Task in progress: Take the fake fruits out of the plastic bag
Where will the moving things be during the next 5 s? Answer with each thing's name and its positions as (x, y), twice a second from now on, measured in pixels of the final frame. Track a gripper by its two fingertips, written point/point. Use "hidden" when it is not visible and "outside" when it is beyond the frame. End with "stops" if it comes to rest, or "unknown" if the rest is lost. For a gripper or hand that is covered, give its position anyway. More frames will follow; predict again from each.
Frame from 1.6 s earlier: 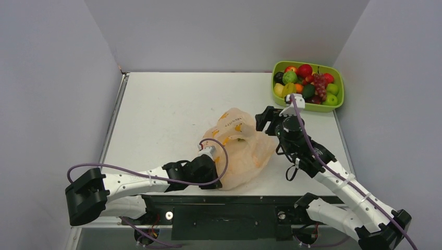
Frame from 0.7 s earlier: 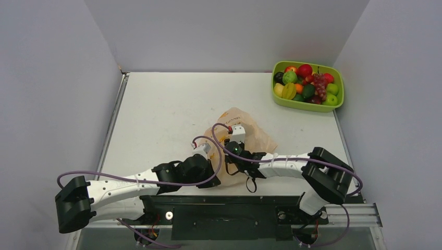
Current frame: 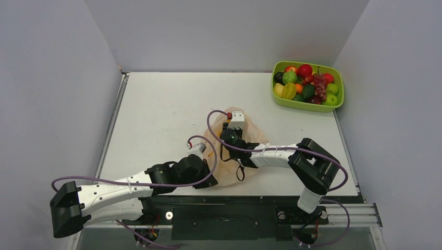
dark purple mangosteen: hidden hidden hidden hidden hidden (228, 148) (251, 126) hidden hidden hidden hidden
robot's right gripper: (226, 131)/(232, 131) (238, 123)/(246, 124) (237, 125)/(251, 125) (238, 129)/(251, 129) (226, 137)/(240, 135) (216, 154)/(227, 149) (242, 124)/(256, 121) (276, 89)/(290, 93) (288, 71)/(300, 76) (298, 71)/(309, 76) (298, 76)/(312, 83)

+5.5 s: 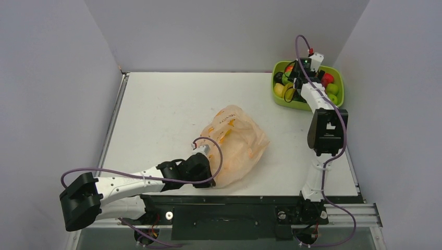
translucent orange plastic bag: (233, 146) (233, 146) (233, 145) (233, 142) (232, 138) (230, 144) (229, 146) (226, 143) (219, 142) (214, 141) (212, 141)
yellow pear: (224, 136) (223, 137) (223, 136) (224, 133) (225, 129) (221, 134) (220, 136) (219, 132) (212, 129) (207, 127) (207, 128)
robot's left gripper: (214, 183)/(215, 183) (213, 185)/(214, 184) (213, 185)/(214, 185) (214, 183)/(215, 183) (217, 166)/(218, 166) (206, 179)/(207, 179) stops
robot's right gripper: (296, 79)/(311, 86) (296, 72)/(311, 79) (291, 90)/(307, 96) (257, 106)/(273, 108) (235, 144)/(245, 140) (221, 150)/(232, 147) (213, 135)/(227, 136) (216, 124)/(231, 128) (209, 120)/(224, 123) (198, 121)/(212, 123) (198, 124)/(209, 126)

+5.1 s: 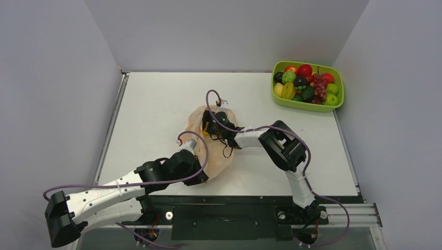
translucent orange plastic bag: (212, 142) (220, 146) (219, 145) (226, 145) (227, 144) (223, 140) (219, 140) stops
yellow pear: (207, 128) (215, 145) (218, 148) (235, 133) (244, 124) hidden hidden hidden hidden hidden hidden
robot's left gripper: (207, 179)/(209, 178) (205, 179)/(206, 179) (205, 179)/(206, 179) (199, 177)/(200, 176) (191, 171)/(192, 170) (182, 161)/(184, 161) (178, 159)/(181, 158) (173, 148)/(183, 146) (171, 139)/(180, 138) (165, 140)/(184, 138) (163, 144)/(182, 142)
robot's right gripper: (199, 124)/(211, 125) (206, 143)/(218, 142) (211, 145)/(223, 142) (234, 126)/(249, 122) (251, 103)/(267, 105) (304, 87)/(316, 96) (327, 80)/(337, 91) (334, 82)/(343, 92) (327, 83)/(336, 92) (323, 84)/(334, 96) (322, 85)/(337, 98)

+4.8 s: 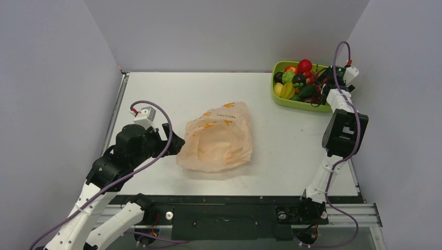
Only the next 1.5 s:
robot's left gripper: (165, 142)/(183, 140) (164, 146)/(182, 144) (163, 149)/(179, 148) (158, 146)/(174, 145)
robot's right gripper: (321, 84)/(336, 97) (326, 84)/(341, 98) (310, 99)/(327, 113) (273, 121)/(295, 126)

